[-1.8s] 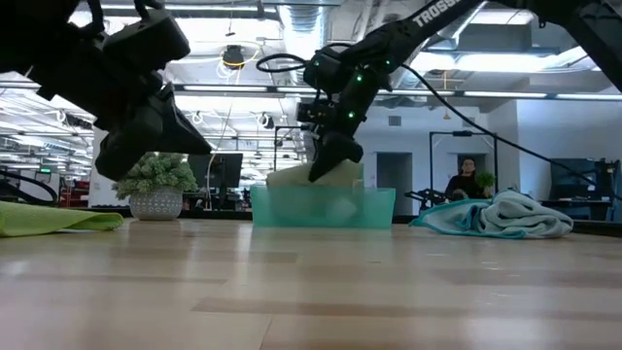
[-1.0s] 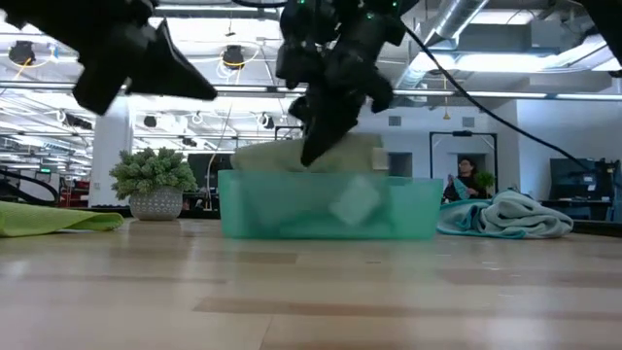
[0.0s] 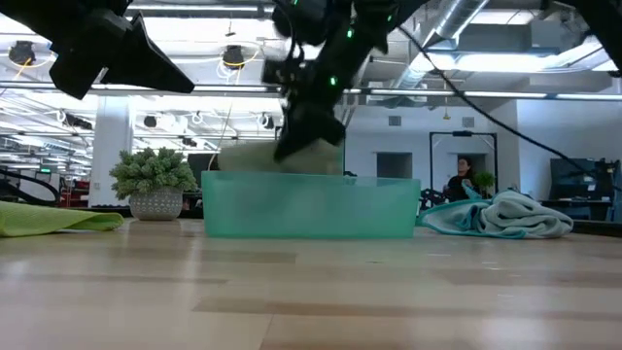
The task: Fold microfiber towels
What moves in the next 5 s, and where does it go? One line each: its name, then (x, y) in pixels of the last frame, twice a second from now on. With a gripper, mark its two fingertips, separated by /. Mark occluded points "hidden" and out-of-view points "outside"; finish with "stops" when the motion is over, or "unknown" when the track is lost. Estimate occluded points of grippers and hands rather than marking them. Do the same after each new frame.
translucent green bin: (311, 205) (312, 205) (322, 205) (328, 205) (328, 205) (328, 205) (316, 205) (304, 205) (299, 205) (297, 205) (303, 205)
folded beige towel: (284, 182) (285, 194) (309, 203) (314, 206) (317, 206) (317, 206) (307, 206) (296, 206) stops
robot's left gripper: (191, 87)/(191, 87) (191, 89)/(191, 89) (190, 89)/(190, 89) (190, 90)/(190, 90) (190, 105)/(190, 105) (159, 173)/(159, 173) (164, 183)/(164, 183) (162, 185)/(162, 185) (162, 185)/(162, 185) (159, 195)/(159, 195) (195, 194)/(195, 194)
robot's right gripper: (276, 156)/(276, 154) (255, 194)/(254, 192) (279, 210)/(277, 208) (282, 216)/(278, 214) (296, 184)/(279, 179) (236, 175)/(236, 175) (223, 178)/(223, 178) (224, 198)/(224, 198) (215, 181)/(215, 181) (278, 210)/(278, 210) (272, 212)/(273, 211)

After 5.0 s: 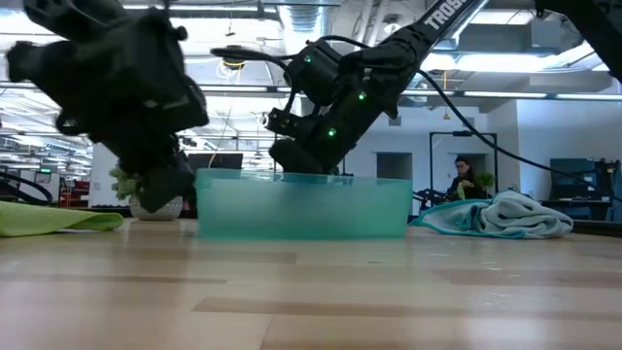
translucent green bin: (303, 205) (312, 205) (317, 205) (322, 205) (324, 205) (317, 206) (311, 206) stops
folded beige towel: (296, 206) (305, 206) (308, 206) (312, 206) (313, 206) (308, 206) stops
light blue towel with teal trim: (496, 217) (496, 217) (496, 217) (496, 217) (496, 217) (496, 217) (496, 217) (496, 217) (496, 217) (480, 185) (465, 154)
robot's left gripper: (195, 194)/(195, 194) (191, 154)/(191, 154) (194, 115)/(194, 115) (193, 116)/(193, 116) (196, 108)/(196, 108) (199, 104)/(199, 104) (200, 107)/(200, 107) (196, 103)/(196, 103) (198, 101)/(198, 101) (197, 104)/(197, 104) (210, 81)/(210, 81)
robot's right gripper: (272, 212)/(273, 211) (286, 170)/(286, 170) (287, 179)/(286, 179) (323, 78)/(321, 79) (364, 93)/(361, 95) (269, 180)/(269, 180) (256, 162)/(257, 162) (431, 65)/(431, 66) (457, 176)/(457, 172) (443, 231)/(439, 229) (434, 126)/(434, 126)

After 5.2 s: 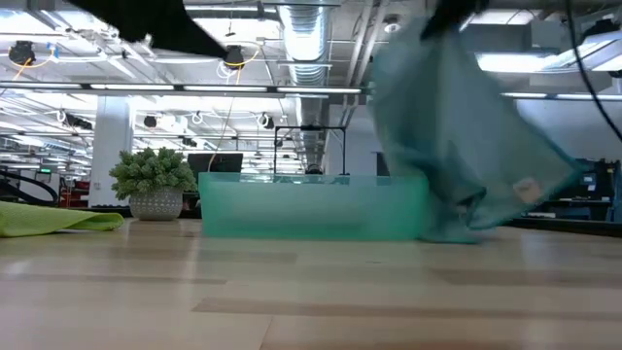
light blue towel with teal trim: (459, 141) (510, 136) (368, 196) (374, 250) (369, 255) (369, 257) (369, 257) (369, 257) (372, 255) (375, 251) (379, 248)
robot's left gripper: (227, 53)/(227, 53) outside outside (219, 106)/(219, 106) (242, 205)/(242, 205) (262, 202)/(262, 202) (254, 142)/(254, 142) (248, 167)/(248, 167) (252, 210)/(252, 210) (257, 150)/(257, 150) (249, 167)/(239, 170)
robot's right gripper: (420, 34)/(420, 34) outside outside (428, 159)/(415, 164) (372, 186)/(369, 184) (356, 195)/(360, 190) (376, 126)/(372, 127) (395, 169)/(378, 167) (388, 219)/(362, 221) (378, 145)/(378, 145) (447, 126)/(447, 126)

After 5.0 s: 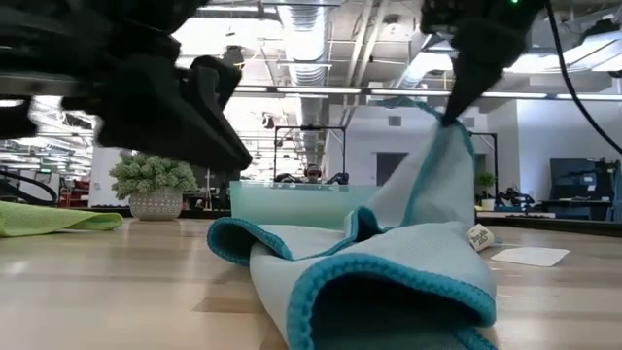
light blue towel with teal trim: (379, 248) (344, 235) (308, 221) (355, 163) (408, 107) hidden hidden (319, 198) (287, 214) (292, 225) (296, 234)
robot's left gripper: (249, 167)/(239, 170) (290, 223)/(243, 253) (305, 161)/(305, 161) outside outside outside outside (172, 100)/(172, 100) (164, 134)/(164, 134) (151, 164)/(151, 164) (154, 148)/(151, 150)
robot's right gripper: (447, 126)/(447, 126) (445, 142)/(445, 142) (471, 131)/(471, 131) outside outside (564, 4)/(562, 6) outside (496, 111)/(496, 111) (473, 197)/(473, 197) (455, 209)/(455, 208) (515, 204)/(499, 199)

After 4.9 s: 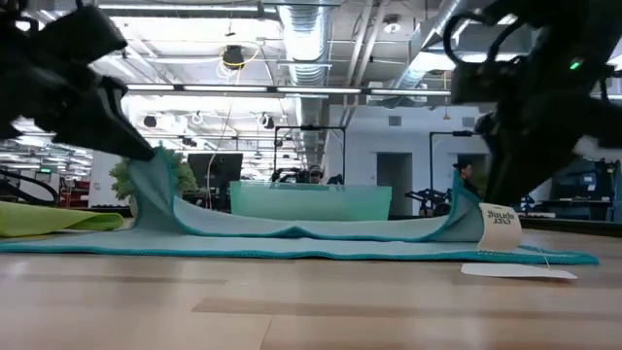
light blue towel with teal trim: (296, 233) (296, 234) (296, 235) (296, 236) (296, 236) (296, 236) (296, 236) (296, 236) (296, 236) (290, 230) (286, 224)
robot's left gripper: (155, 155)/(154, 157) (130, 141)/(104, 149) (107, 198)/(73, 216) (134, 205)/(106, 224) (114, 207)/(103, 213) (126, 198)/(96, 216) (114, 196)/(84, 212) (127, 207)/(93, 224) (121, 214)/(119, 215) (154, 135)/(154, 135) (153, 133)/(153, 133)
robot's right gripper: (500, 212)/(490, 206) (504, 187)/(487, 184) (469, 179)/(460, 177) (466, 178)/(458, 177) (466, 178)/(458, 177) (466, 178)/(458, 177) (466, 178)/(458, 177) (466, 178)/(458, 177) (470, 179)/(461, 178) (499, 186)/(488, 181) (443, 205)/(430, 201)

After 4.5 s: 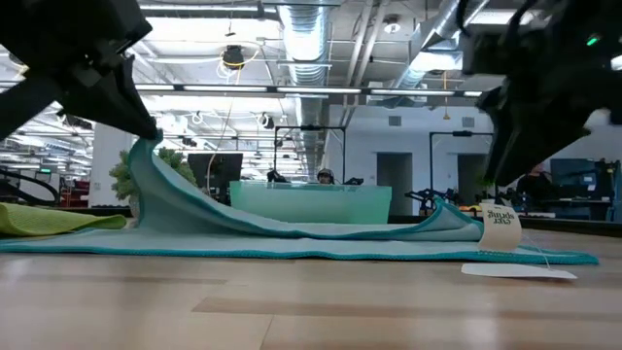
light blue towel with teal trim: (290, 230) (286, 224) (282, 218) (277, 199) (272, 146) (302, 129) (316, 169) (303, 204) (302, 219) (301, 233) (284, 196)
robot's left gripper: (154, 135)/(154, 135) (153, 133)/(153, 133) (152, 134)/(152, 134) (158, 73)/(158, 73) outside outside (153, 37)/(153, 37) (142, 116)/(142, 116) (70, 208)/(70, 208) (116, 160)/(116, 160) (156, 76)/(156, 76)
robot's right gripper: (499, 186)/(488, 181) (443, 205)/(430, 201) (457, 209)/(443, 206) (445, 148)/(444, 148) outside outside (489, 60)/(489, 60) (467, 96)/(466, 96) (565, 194)/(563, 193) (522, 193)/(521, 192) (448, 116)/(448, 116)

